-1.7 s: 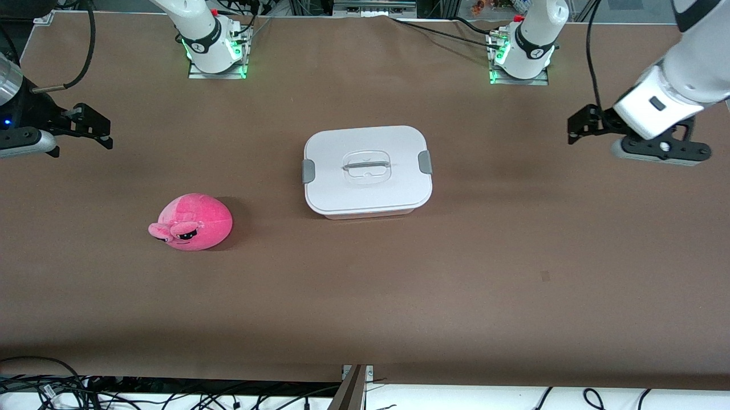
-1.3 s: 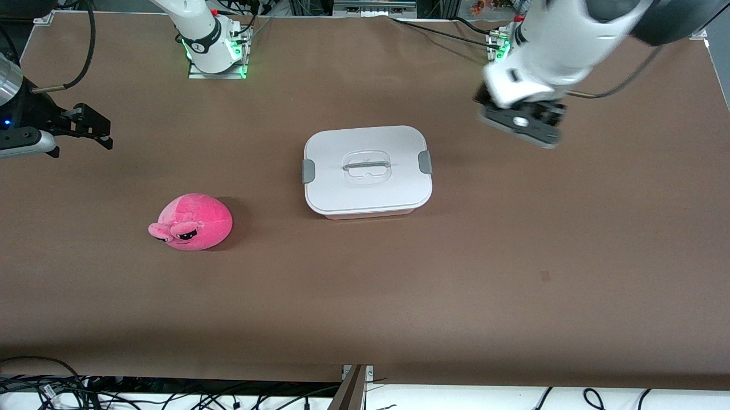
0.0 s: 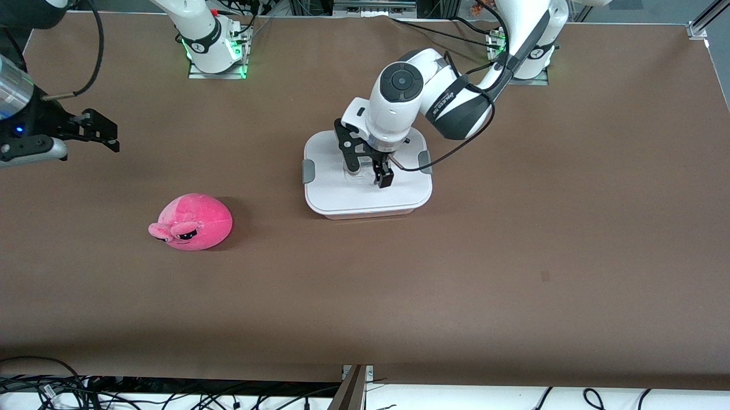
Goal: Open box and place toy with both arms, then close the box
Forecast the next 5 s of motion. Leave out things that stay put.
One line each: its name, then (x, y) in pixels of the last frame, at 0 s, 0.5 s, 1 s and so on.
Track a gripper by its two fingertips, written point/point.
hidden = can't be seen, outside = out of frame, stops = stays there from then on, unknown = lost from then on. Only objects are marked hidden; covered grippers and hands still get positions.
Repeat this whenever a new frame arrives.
white box lid with handle: (367, 170) (367, 171) (367, 167) (392, 149) (482, 148) (568, 160) (588, 172) (592, 178) stops
pink plush toy: (193, 222) (193, 222) (193, 222) (195, 223) (202, 221) (220, 212) (267, 190) (310, 181) (339, 177) (342, 180) (350, 182)
robot's left gripper: (368, 151)/(378, 182) (370, 164)/(374, 174) (370, 161)/(371, 163) (384, 138)/(384, 140) (476, 133)/(477, 136) (592, 160)/(592, 163) (601, 172)/(602, 175) (605, 176)/(606, 179) stops
robot's right gripper: (70, 157)/(117, 149) (140, 204)/(176, 197) (163, 214)/(195, 209) (179, 217)/(188, 215) (179, 221)/(182, 220) (203, 205)/(206, 203) (252, 180)/(253, 177) (308, 164)/(308, 161) (335, 163)/(334, 161) (336, 177)/(335, 175) (343, 193)/(341, 181)

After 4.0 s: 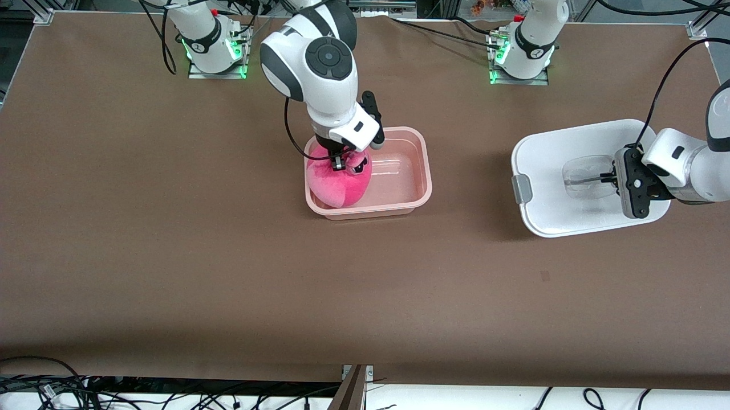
white box lid with handle: (592, 178) (591, 178) (589, 179) (585, 179) (577, 179) (532, 175) (443, 175) (404, 174) (372, 173) stops
pink plush toy: (339, 177) (342, 180) (350, 182) (363, 180) (363, 181) (374, 179) (375, 179) hidden hidden hidden hidden
robot's left gripper: (606, 177)/(606, 180) (608, 177)/(609, 180) (607, 178)/(608, 181) (601, 177)/(602, 180) (593, 177)/(593, 180) (552, 172)/(552, 175) (447, 171)/(447, 174) (380, 162)/(380, 164) (372, 166)/(372, 168) stops
robot's right gripper: (335, 163)/(334, 161) (336, 177)/(335, 174) (343, 193)/(341, 181) (369, 201)/(368, 172) (361, 202)/(363, 172) (307, 195)/(317, 161) (190, 230)/(217, 195) (121, 201)/(161, 176) (107, 158)/(152, 146) (105, 149)/(150, 144) (91, 147)/(137, 143)

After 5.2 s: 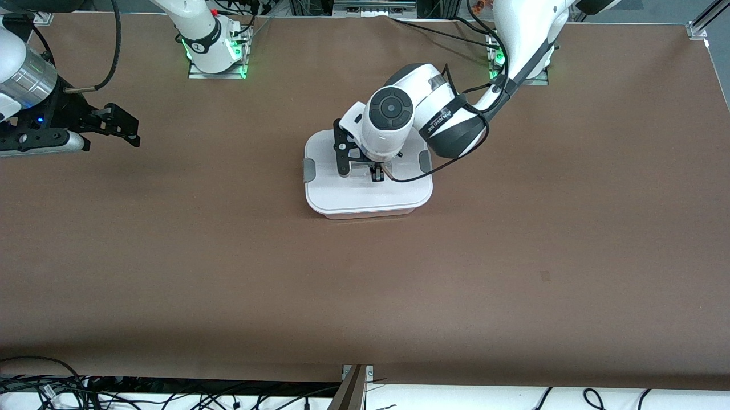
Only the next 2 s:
robot's left gripper: (372, 162)/(373, 165) (374, 159)/(375, 168) (407, 133)/(428, 162) (512, 154)/(554, 174) (580, 150)/(631, 160)

